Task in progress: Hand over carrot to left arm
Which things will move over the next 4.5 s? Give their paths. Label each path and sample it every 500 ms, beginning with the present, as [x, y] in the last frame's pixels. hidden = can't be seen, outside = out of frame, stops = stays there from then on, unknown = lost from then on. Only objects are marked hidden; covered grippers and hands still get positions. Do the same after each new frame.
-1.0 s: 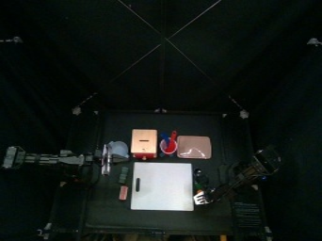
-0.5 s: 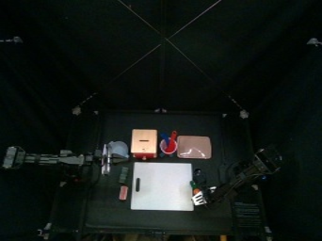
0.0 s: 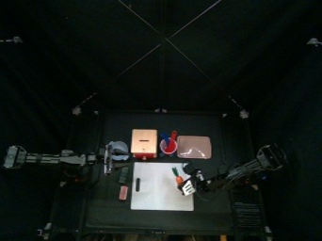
orange toy carrot with green leaves: [179, 179] [166, 168] [154, 165] [148, 164] [146, 163] [145, 162] [145, 161] [145, 159] [143, 159] [143, 158]
robot's left gripper: [125, 159] [130, 160] [132, 160] [133, 154] [132, 151] [133, 152] [136, 152] [137, 155] [137, 153] [137, 151]
robot's right gripper: [182, 185] [170, 173] [158, 169] [151, 169] [150, 167] [150, 166] [149, 165] [149, 163] stops

